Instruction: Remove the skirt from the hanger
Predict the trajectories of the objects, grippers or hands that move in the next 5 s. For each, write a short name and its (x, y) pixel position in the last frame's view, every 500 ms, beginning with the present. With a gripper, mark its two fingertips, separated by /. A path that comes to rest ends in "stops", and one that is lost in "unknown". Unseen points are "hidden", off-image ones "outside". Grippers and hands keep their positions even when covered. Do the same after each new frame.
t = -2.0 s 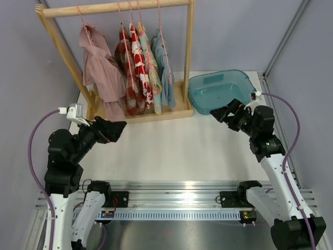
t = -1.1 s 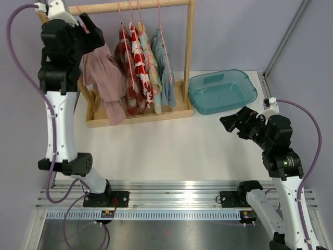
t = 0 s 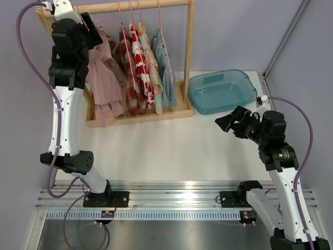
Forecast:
dusty pink skirt: (104, 77) (105, 76) (106, 73) (110, 76) (115, 96) (115, 102) (115, 108) (111, 112) (107, 102) (122, 116) (135, 138)
pink wire hanger: (88, 41) hidden hidden hidden hidden hidden hidden (92, 88) (93, 95) (101, 112) (102, 137)
robot's left gripper: (78, 35)/(94, 29) (83, 40)/(93, 36) (90, 36)/(91, 35) (90, 32)/(91, 32) (100, 56)/(100, 56) (99, 67)/(100, 67) (101, 72)/(101, 72) (86, 72)/(86, 71) (79, 59)/(80, 59) (102, 93)/(102, 93) (116, 128)/(117, 127)
robot's right gripper: (216, 120)/(230, 125) (216, 121)/(230, 125) (215, 122)/(229, 127) (213, 113)/(226, 117) (143, 118)/(161, 109) (119, 119)/(139, 111) (121, 122)/(121, 122) (118, 173)/(118, 173) (129, 169)/(129, 169) (135, 142)/(135, 142) (142, 129)/(142, 129)

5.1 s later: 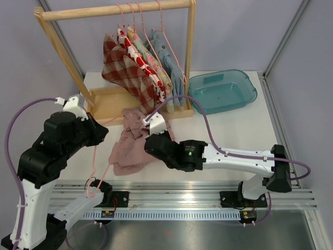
dusty pink skirt: (138, 144) (187, 115) (250, 73) (236, 80) (226, 88) stops
pink wire hanger: (101, 145) (108, 156) (108, 155) (104, 125) (99, 90) (94, 57) (101, 72) (90, 59) (97, 44) (93, 42) (88, 45)
pink wire hanger: (133, 48) (133, 48) (133, 48) (129, 49) (126, 49) (125, 49) (127, 46) stops
pink wire hanger: (144, 46) (144, 46) (143, 46) (140, 46) (138, 47) stops
pink wire hanger: (153, 45) (154, 45) (152, 45) (149, 45) stops
robot's left gripper: (108, 129)/(108, 129) (107, 144)/(107, 144) (107, 142)/(107, 142) (104, 136)/(105, 136) (94, 68)/(95, 68) (91, 39)/(91, 39) (100, 60)/(101, 59) (90, 49)/(90, 49) (93, 32)/(93, 32) (95, 36)/(95, 36) (98, 62)/(102, 61)
robot's right gripper: (155, 137)/(155, 137) (218, 66)/(218, 66) (237, 14)/(237, 14) (208, 67)/(215, 69) (207, 96)/(223, 103) (204, 108)/(218, 114) (205, 110)/(220, 115) (208, 112)/(223, 117) (207, 113)/(222, 118) (207, 117)/(222, 122) (208, 118)/(223, 122)

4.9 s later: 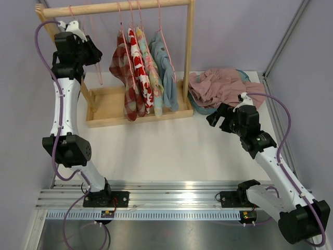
red plaid skirt: (129, 76) (130, 72) (130, 73) (130, 70) (131, 62) (131, 70) (128, 74) (122, 83) (119, 87) (119, 94) (124, 103)
white skirt with red flowers: (141, 71) (142, 65) (141, 67) (141, 65) (141, 59) (140, 65) (142, 69) (143, 72) (138, 65) (142, 67) (136, 64)
pastel floral skirt: (151, 72) (152, 67) (151, 69) (151, 67) (151, 65) (150, 68) (153, 68) (154, 69) (150, 64) (153, 66) (148, 64)
pink wire hanger: (89, 43) (86, 49) (85, 47) (84, 46) (83, 44) (85, 44) (83, 45) (83, 46) (81, 47) (79, 47) (83, 44)
pink wire hanger: (126, 47) (127, 47) (126, 47) (125, 47) (128, 44) (127, 46) (123, 46) (115, 46) (108, 48) (104, 52) (101, 60)
robot's left gripper: (98, 54)/(101, 53) (89, 54)/(97, 52) (121, 60)/(130, 60) (123, 63)/(130, 63) (132, 57)/(132, 57) (130, 56)/(133, 56) (130, 56)/(130, 56) (111, 44)/(112, 44) (110, 54)/(111, 54) (109, 62)/(109, 62) (103, 68)/(104, 68)
robot's right gripper: (208, 117)/(223, 122) (209, 119)/(224, 124) (211, 121)/(226, 125) (211, 121)/(227, 125) (212, 121)/(226, 126) (212, 121)/(227, 126) (211, 121)/(226, 126) (189, 103)/(204, 101) (127, 117)/(143, 106) (124, 113)/(128, 111) (146, 142)/(146, 142)

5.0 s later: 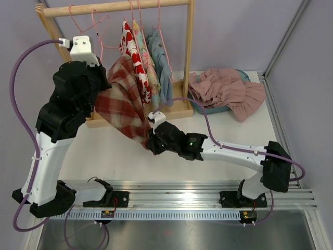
red plaid skirt: (124, 103) (135, 145) (229, 76) (225, 78) (217, 95) stops
white skirt with red flowers: (136, 64) (139, 69) (134, 67) (138, 67) (134, 68) (136, 65) (136, 67) (135, 68) (136, 66) (132, 68) (122, 72)
blue denim skirt: (160, 67) (168, 66) (163, 69) (167, 68) (162, 70) (164, 69) (165, 69) (163, 70) (164, 69) (162, 70) (160, 69)
pink wire hanger: (83, 44) (83, 46) (88, 46) (90, 48) (85, 46) stops
pink wire hanger: (101, 60) (94, 60) (101, 74) (102, 80) (101, 50) (101, 45) (101, 48) (100, 47) (99, 46) stops
pink wire hanger: (139, 44) (142, 44) (138, 44) (139, 44) (136, 44) (136, 43) (136, 45) (136, 45) (137, 44) (131, 44) (115, 45)
robot's left gripper: (103, 68)/(104, 68) (93, 67)/(94, 66) (101, 83)/(101, 83) (102, 88)/(103, 88) (101, 51)/(102, 51) (104, 46)/(105, 46) (102, 62)/(107, 61) (114, 49)/(132, 47) (135, 61)/(142, 61) (138, 59)/(138, 59) (111, 45)/(111, 45)
robot's right gripper: (148, 145)/(148, 145) (165, 125)/(165, 125) (240, 25)/(240, 25) (227, 36)/(227, 36) (205, 108)/(221, 113) (204, 111)/(219, 116) (207, 111)/(222, 116) (209, 114)/(225, 119) (211, 116)/(227, 121) (210, 115)/(226, 119) (181, 91)/(197, 88)

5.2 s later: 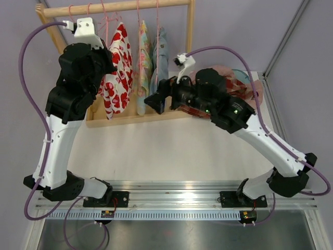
dusty pink skirt: (229, 90) (229, 90) (229, 90) (229, 90) (229, 90) (229, 90) (229, 90) (228, 119) (228, 147) stops
red plaid skirt: (216, 96) (216, 96) (216, 96) (216, 96) (216, 96) (216, 97) (216, 98) (219, 119) (223, 138) stops
white skirt with red flowers: (117, 74) (124, 89) (126, 91) (138, 126) (192, 120) (218, 82) (212, 85) (211, 101) (211, 114) stops
pink wire hanger: (96, 46) (96, 46) (97, 46) (99, 46) (101, 46) (100, 46) (99, 46) (102, 46) stops
pink wire hanger: (108, 46) (115, 51) (111, 50) (105, 50) (105, 55) (108, 62) (116, 50) (117, 46) stops
pink wire hanger: (139, 44) (141, 44) (141, 44) (145, 43) (147, 43) (148, 43) (148, 43) (146, 43) (144, 43) (142, 43) (145, 42)
teal plastic bin: (222, 92) (222, 92) (222, 92) (222, 92) hidden (222, 92) (222, 92) (227, 113) (231, 134) stops
robot's left gripper: (110, 53)/(111, 52) (115, 64)/(116, 64) (111, 64)/(112, 64) (104, 61)/(104, 61) (102, 71)/(102, 71) (108, 81)/(108, 81) (115, 64)/(115, 64) (114, 45)/(114, 45) (107, 52)/(119, 50) (132, 52)/(145, 52) (148, 58)/(149, 58)
robot's right gripper: (145, 100)/(162, 90) (115, 114)/(132, 101) (128, 113)/(128, 113) (166, 154)/(166, 154) (204, 76)/(204, 76) (246, 15)/(246, 15) (209, 93)/(224, 99) (184, 123)/(200, 126) (201, 105)/(220, 111) (215, 99)/(235, 106) (219, 104)/(239, 110)

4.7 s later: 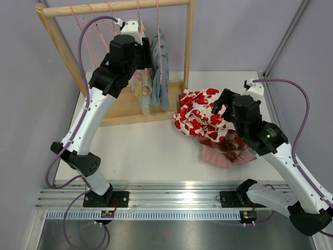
pastel floral skirt: (143, 70) (146, 69) (141, 72) (132, 78) (131, 83) (131, 87) (149, 107) (197, 136) (224, 117) (226, 114) (226, 114)
blue denim skirt: (160, 70) (165, 69) (160, 72) (160, 68) (161, 69) (160, 68) (163, 70) (162, 66) (163, 65) (163, 67) (163, 64)
pink wire hanger: (104, 45) (104, 45) (102, 45) (99, 45) (98, 45) (97, 45) (97, 45) (98, 45) (99, 45) (98, 45) (97, 43)
pink wire hanger: (119, 44) (119, 44) (118, 44) (112, 44) (111, 44) (111, 44) (110, 44) (110, 44) (111, 44) stops
pink wire hanger: (142, 43) (147, 42) (135, 44) (125, 46) (123, 49) (122, 52) (117, 53) (115, 57) (117, 57) (123, 40) (118, 41)
robot's left gripper: (139, 55)/(151, 55) (148, 57)/(148, 57) (136, 48)/(137, 48) (129, 56)/(129, 56) (125, 62)/(125, 62) (123, 66)/(123, 66) (116, 68)/(116, 68) (111, 72)/(111, 72) (114, 74)/(115, 74) (122, 49)/(123, 49) (122, 58)/(122, 58)
robot's right gripper: (216, 102)/(236, 109) (216, 105)/(236, 110) (191, 102)/(209, 101) (141, 96)/(161, 86) (127, 103)/(146, 93) (134, 96)/(134, 96) (167, 143)/(167, 143) (217, 95)/(217, 95) (249, 61)/(249, 61) (215, 117)/(234, 122) (218, 120)/(236, 127)

